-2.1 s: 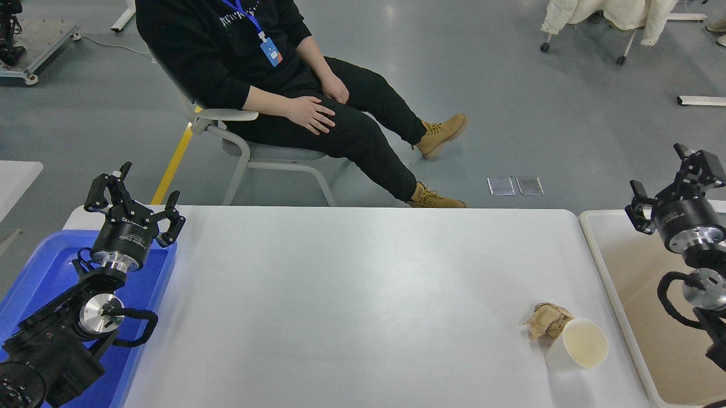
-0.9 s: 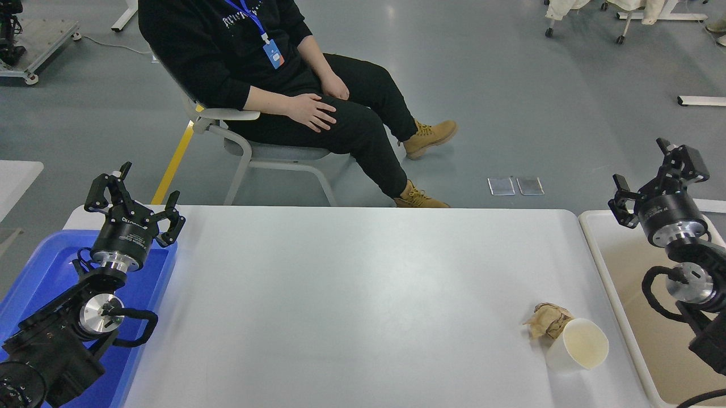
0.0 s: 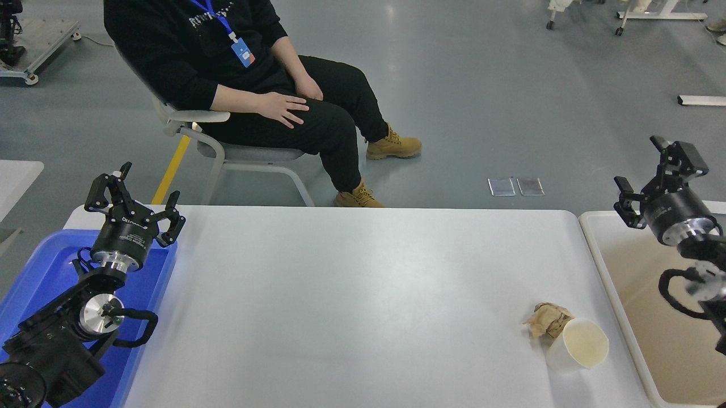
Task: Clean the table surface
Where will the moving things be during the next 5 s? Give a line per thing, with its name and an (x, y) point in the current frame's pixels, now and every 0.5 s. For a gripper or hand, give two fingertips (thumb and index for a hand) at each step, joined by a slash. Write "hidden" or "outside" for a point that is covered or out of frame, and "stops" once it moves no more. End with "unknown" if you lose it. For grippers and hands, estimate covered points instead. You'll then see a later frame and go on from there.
white paper cup: (577, 346) (577, 346) (577, 346) (577, 346) (577, 346) (578, 347) (587, 352) (600, 341) (614, 300) (646, 180) (689, 198)
human hand on the left: (305, 101)/(309, 109) (245, 106)/(250, 114) (202, 111)/(206, 123) (171, 114)/(177, 126) (156, 113)/(167, 119) stops
human hand on the right: (304, 96)/(316, 100) (247, 100)/(261, 106) (207, 103)/(219, 109) (179, 107)/(192, 113) (171, 108)/(183, 114) stops
robot's right gripper: (656, 133)/(622, 170) (592, 159)/(616, 184) (563, 248)/(595, 241) (591, 316)/(620, 302) (588, 342)/(616, 326) (581, 349)/(606, 335) (595, 352)/(595, 352) (597, 339)/(597, 339) (614, 296)/(614, 296) (648, 169)/(648, 169) (698, 198)/(698, 198)

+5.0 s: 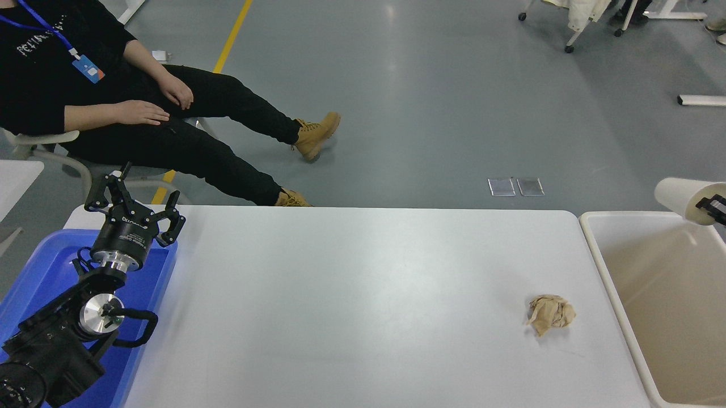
white paper cup: (692, 199) (697, 260) (669, 316) (635, 343) hidden hidden hidden hidden hidden hidden hidden
robot's right gripper: (699, 202)/(699, 202) (702, 279)/(702, 279) (691, 290)/(721, 313) (704, 252)/outside outside outside (703, 34)/(649, 79) (665, 87)/(617, 126) (661, 92)/(615, 130) (678, 63)/(644, 110) (580, 124)/(610, 146)

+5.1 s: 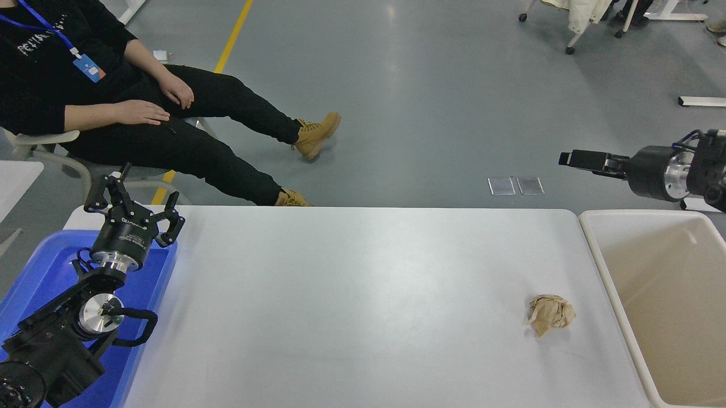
crumpled brown paper ball: (551, 314) (551, 314) (551, 314) (551, 314) (551, 314) (551, 314) (551, 315) (551, 313) (555, 297) (552, 236) (580, 124)
robot's right gripper: (561, 151)/(595, 162) (532, 281)/(564, 266) (533, 312)/(563, 295) (531, 310)/(562, 294) (526, 312)/(557, 299) (525, 307)/(557, 295) (528, 314)/(559, 302) (540, 310)/(540, 310) (544, 308)/(544, 308) (522, 245)/(522, 245) (537, 101)/(537, 101)

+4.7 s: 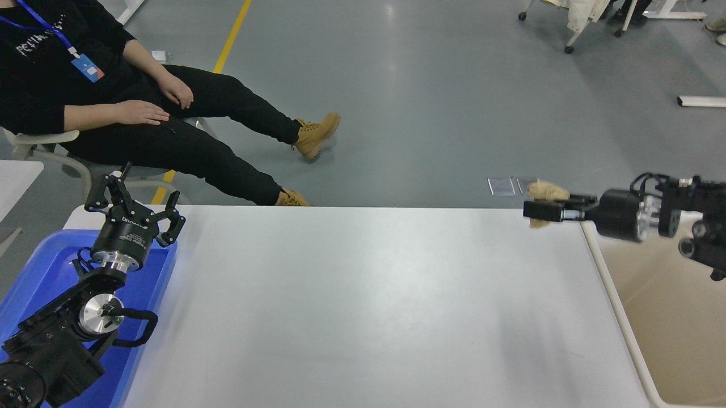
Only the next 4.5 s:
crumpled brown paper ball: (548, 202) (602, 71) (691, 104) (723, 176) (698, 244) (677, 268) hidden hidden hidden hidden
human hand on the left: (160, 109)/(170, 116) (160, 109)/(170, 116) (166, 101)/(176, 107) (190, 99)/(201, 105) (232, 107)/(242, 113) (258, 131)/(265, 144) (261, 134)/(268, 150) (250, 131)/(256, 147) (232, 126)/(239, 139) (176, 111)/(178, 133)
human hand on the right: (174, 103)/(184, 109) (174, 103)/(184, 109) (178, 101)/(188, 107) (201, 95)/(211, 102) (258, 75)/(269, 79) (303, 72)/(314, 76) (309, 72)/(319, 75) (300, 70)/(310, 73) (280, 64)/(292, 66) (235, 53)/(244, 57)
robot's right gripper: (519, 192)/(519, 192) (591, 46)/(591, 46) (718, 62)/(718, 62) outside (686, 241)/(686, 241) (651, 251)/(686, 277) (648, 263)/(682, 291) (675, 217)/(697, 252) outside/(725, 136) (719, 40)/(675, 86)

